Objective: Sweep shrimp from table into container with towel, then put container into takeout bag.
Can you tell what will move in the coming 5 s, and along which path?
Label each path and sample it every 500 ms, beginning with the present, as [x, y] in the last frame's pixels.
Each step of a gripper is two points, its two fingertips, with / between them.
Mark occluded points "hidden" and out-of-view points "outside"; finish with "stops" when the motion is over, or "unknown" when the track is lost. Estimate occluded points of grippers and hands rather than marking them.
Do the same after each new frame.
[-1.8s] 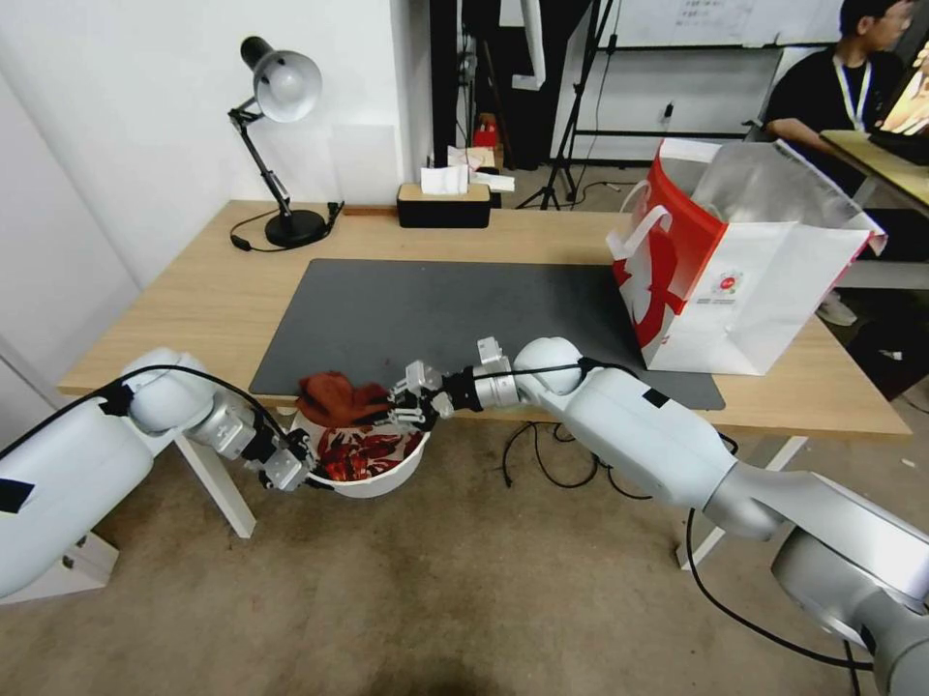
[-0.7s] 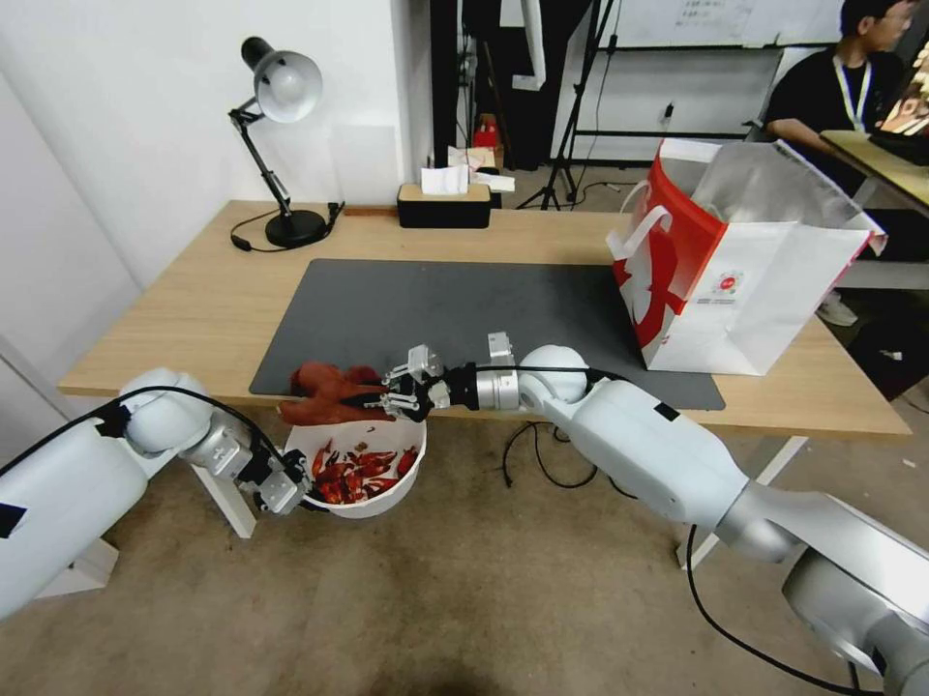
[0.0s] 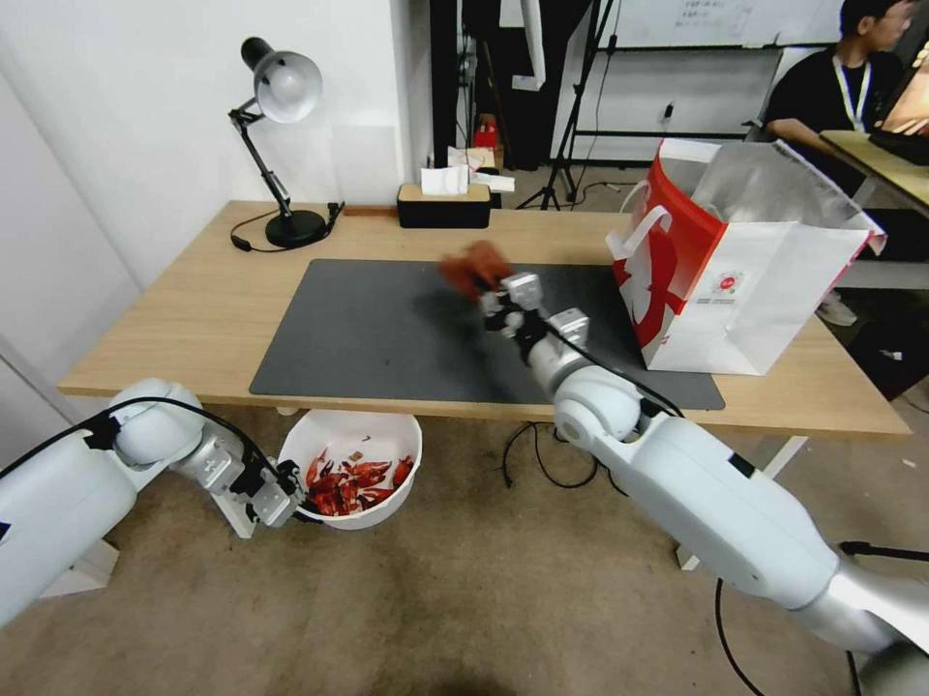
reddish-brown towel: [479, 274] [550, 291] [545, 307] [540, 323] [547, 328] stops
white plastic container with shrimp: [350, 467] [356, 470] [356, 473] [356, 477] [343, 523] [356, 502] [361, 467] [380, 439] [379, 413] [396, 345] [458, 266]
robot's left gripper: [320, 516]/[319, 517] [325, 520]/[325, 520] [326, 524]/[325, 524] [324, 533]/[324, 533] [311, 590]/[311, 590] [310, 562]/[310, 563] [318, 527]/[318, 527] [337, 506]/[337, 506] [340, 483]/[340, 483] [371, 409]/[370, 409] [420, 343]/[420, 343]
robot's right gripper: [478, 274]/[475, 275] [556, 285]/[543, 287] [576, 301]/[531, 309] [561, 293]/[506, 306] [596, 307]/[538, 322] [640, 352]/[570, 363] [675, 431]/[598, 429] [683, 474]/[611, 465] [668, 494]/[598, 486] [656, 495]/[587, 489] [649, 489]/[579, 483]

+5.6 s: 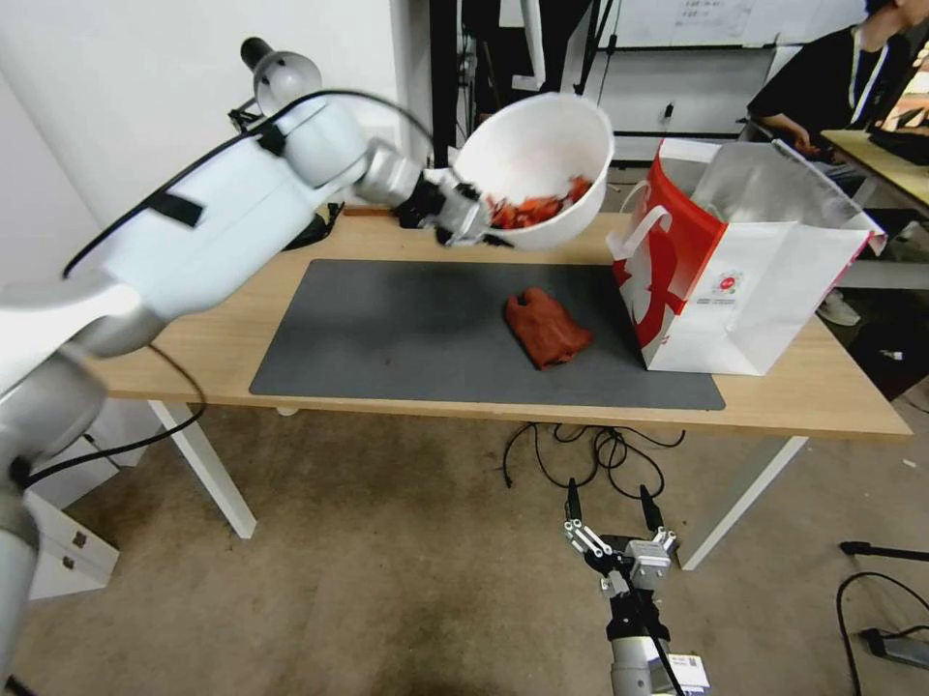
white plastic container with shrimp: [533, 171] [608, 140] [684, 109] [752, 85] [791, 91] [777, 149] [772, 190] [753, 227] [737, 239] stops
robot's left gripper: [514, 239]/[514, 239] [612, 182]/[612, 182] [676, 195]/[675, 195] [715, 170]/[715, 171] [752, 188]/[751, 188] [729, 231]/[729, 231] [730, 231]/[724, 242] [759, 195]/[731, 251] [759, 102]/[730, 190] [604, 137]/[609, 215] [371, 184]/[432, 229]
robot's right gripper: [642, 488]/[574, 481] [636, 491]/[568, 486] [636, 497]/[569, 492] [634, 500]/[566, 495] [635, 504]/[568, 498] [638, 506]/[570, 500] [639, 505]/[571, 500] [636, 503]/[569, 498] [634, 499]/[567, 495] stops

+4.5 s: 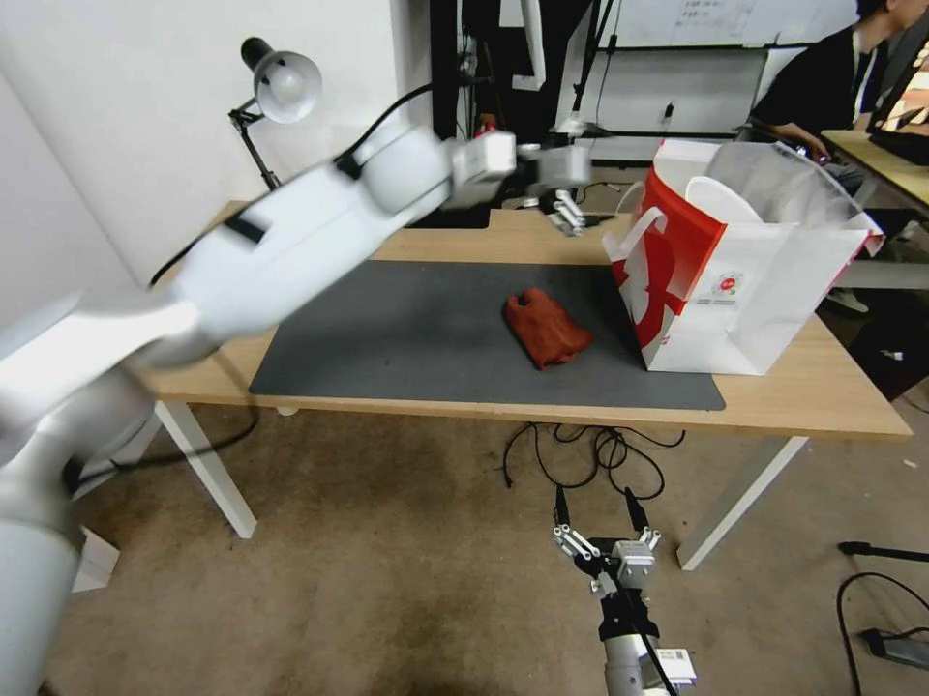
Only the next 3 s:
robot's left gripper: [604, 137]/[609, 215] [371, 184]/[432, 229] [288, 311]/[356, 334] [250, 422]/[318, 430] [257, 425]/[322, 433] [263, 433]/[327, 441] [263, 433]/[327, 441]
robot's right gripper: [627, 490]/[561, 488] [627, 494]/[560, 492] [629, 489]/[562, 488] [633, 480]/[565, 480] [638, 470]/[570, 475] [636, 457]/[567, 471] [636, 457]/[567, 471]

